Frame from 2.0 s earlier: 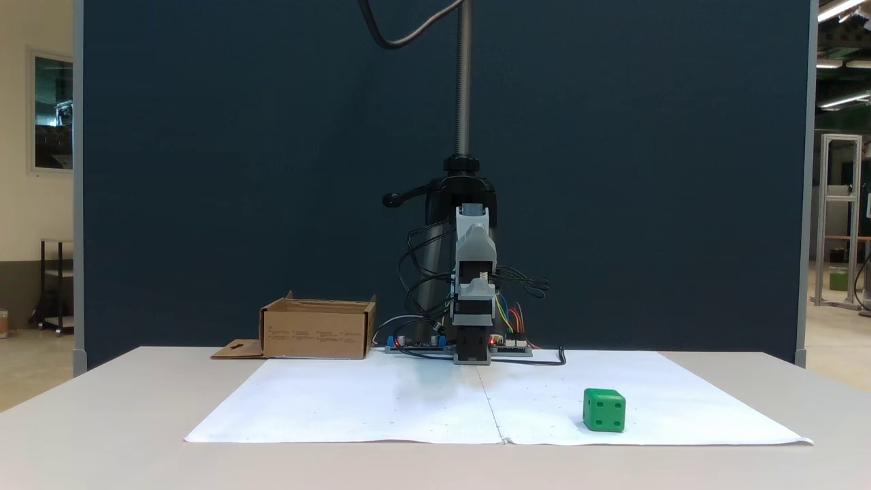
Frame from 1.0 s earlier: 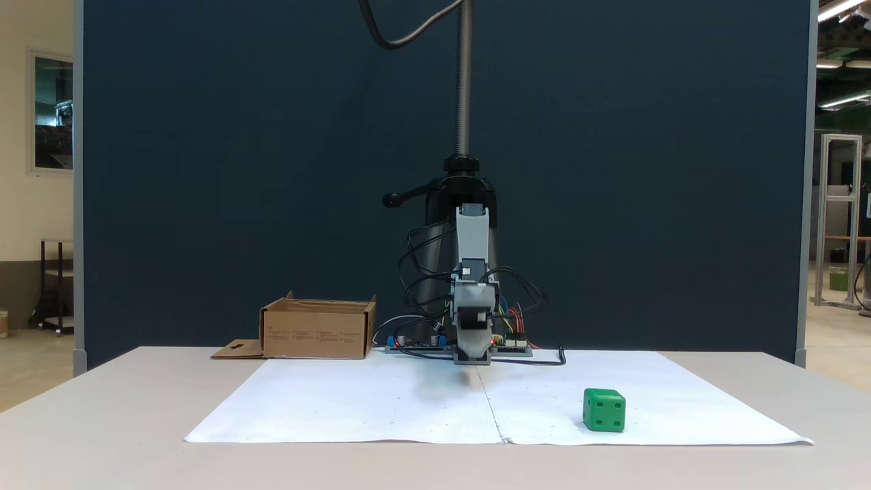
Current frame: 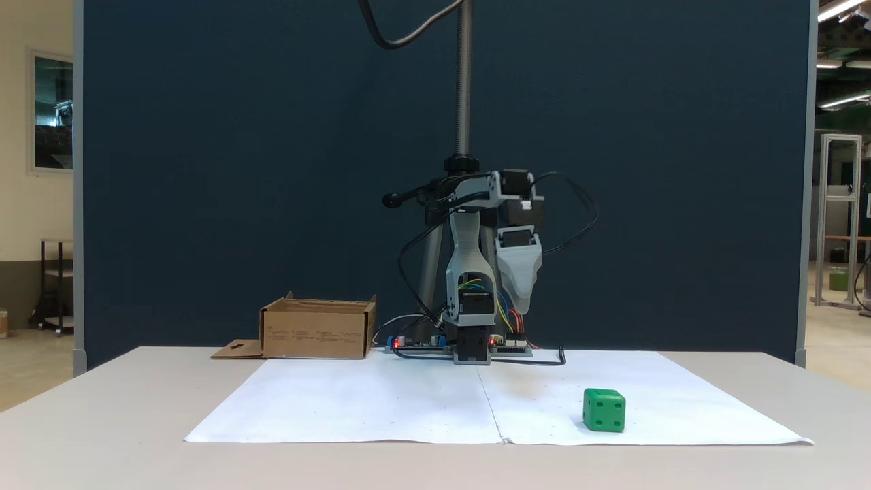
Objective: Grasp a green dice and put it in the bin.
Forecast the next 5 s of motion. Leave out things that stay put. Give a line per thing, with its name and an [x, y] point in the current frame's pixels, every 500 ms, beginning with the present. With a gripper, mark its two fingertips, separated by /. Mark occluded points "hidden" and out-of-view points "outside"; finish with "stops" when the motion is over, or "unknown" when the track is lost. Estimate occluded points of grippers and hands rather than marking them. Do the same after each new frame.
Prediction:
green dice: [604, 410] [604, 410] [604, 410] [604, 410] [604, 410] [604, 410] [604, 410] [604, 410] [604, 410] [603, 410] [568, 387]
gripper: [577, 265]/[548, 294] [632, 282]/[590, 305] [667, 307]/[619, 331] [688, 341]/[636, 361] [690, 370]/[637, 386] [704, 369]/[652, 389] [711, 391]/[657, 408] [714, 401]/[660, 418] [709, 402]/[655, 419] [693, 411]/[654, 423] [665, 418]/[638, 425]

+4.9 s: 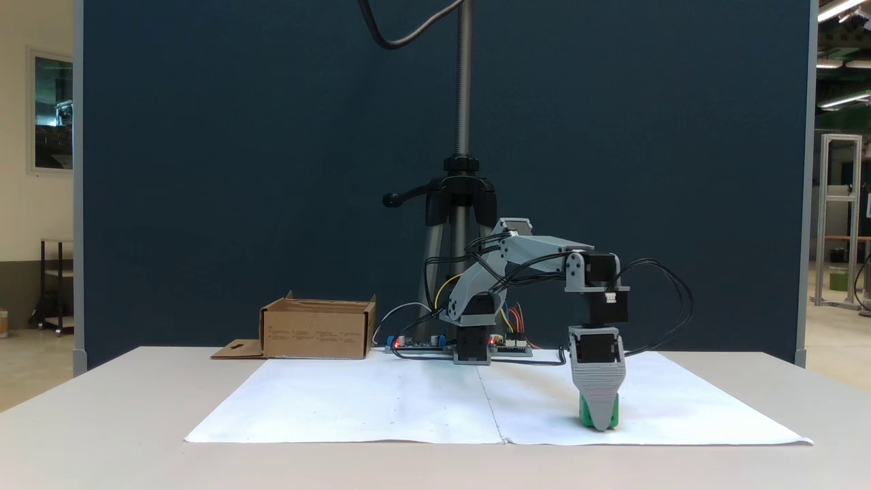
green dice: [599, 408] [444, 299] [365, 277] [329, 277] [344, 295] hidden hidden hidden hidden hidden hidden
gripper: [678, 417]/[651, 425] [458, 287]/[447, 302] [257, 236]/[272, 252] [278, 245]/[289, 257] [292, 291]/[301, 301] [273, 278]/[285, 294] [237, 161]/[250, 200] [413, 185]/[415, 236] [503, 308]/[498, 344] [487, 301]/[487, 341] [483, 228]/[486, 269]

